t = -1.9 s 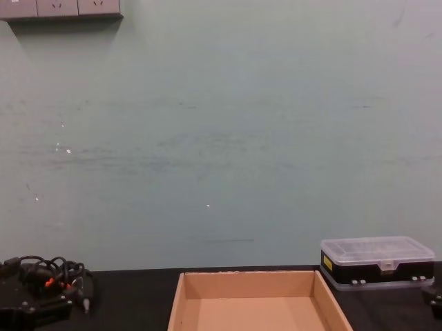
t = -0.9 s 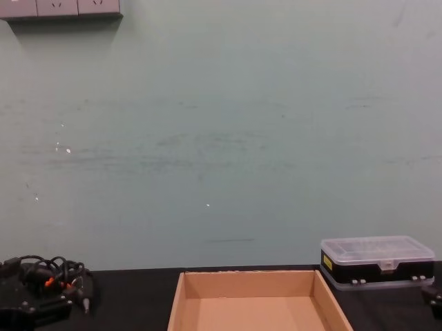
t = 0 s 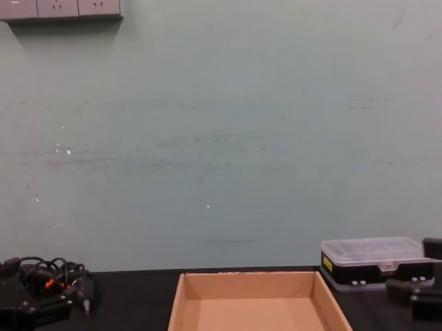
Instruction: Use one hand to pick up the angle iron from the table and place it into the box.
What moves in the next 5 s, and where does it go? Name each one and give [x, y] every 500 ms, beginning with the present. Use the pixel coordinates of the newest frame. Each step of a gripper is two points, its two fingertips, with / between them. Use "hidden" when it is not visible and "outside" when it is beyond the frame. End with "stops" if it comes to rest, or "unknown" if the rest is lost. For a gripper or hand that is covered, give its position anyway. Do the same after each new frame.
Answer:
silver angle bracket: hidden hidden hidden hidden hidden hidden hidden hidden hidden [294, 310] [282, 246]
robot's right gripper: [391, 289]/[424, 246] outside outside outside outside outside outside outside outside outside [271, 232]/[276, 230]

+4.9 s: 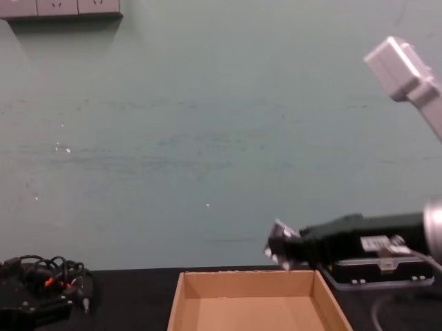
silver angle bracket: [285, 245] [269, 253] [263, 269] [258, 285] [256, 299] [254, 313] stops
robot's right gripper: [273, 242]/[278, 239] [257, 255]/[262, 252] [248, 289]/[253, 286] [247, 287]/[252, 283] [237, 292]/[258, 278] [231, 276]/[269, 253] [251, 271]/[292, 248] outside/[276, 318] outside outside outside

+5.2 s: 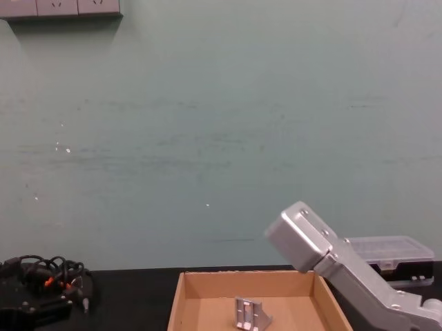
silver angle bracket: hidden hidden hidden hidden hidden hidden [296, 279] [302, 300] [303, 309] [306, 317] [306, 317]
robot's right gripper: outside outside outside outside outside [233, 287]/[256, 273] [274, 280]/[297, 269] [279, 305]/[301, 293] [276, 308]/[304, 292] [269, 311]/[311, 289] [261, 280]/[303, 260]

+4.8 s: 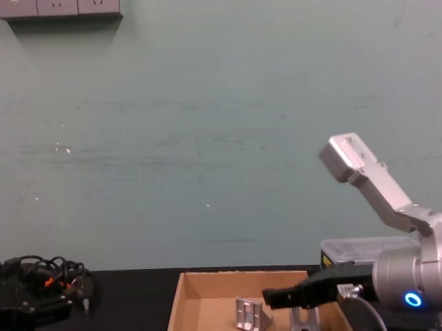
robot's right gripper: [266, 299]/[309, 277] [235, 291]/[277, 266] outside outside outside outside outside outside outside outside/[173, 325] [181, 297]/[210, 277]

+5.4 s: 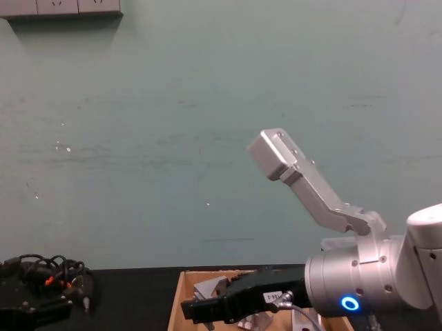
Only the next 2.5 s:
silver angle bracket: [211, 301] [215, 303] [219, 312] [224, 320] [229, 328] [229, 328]
robot's right gripper: [186, 310]/[215, 289] [189, 312]/[218, 292] [183, 315]/[224, 288] [181, 313]/[223, 285] [211, 275]/[255, 252] [285, 285]/[334, 262]

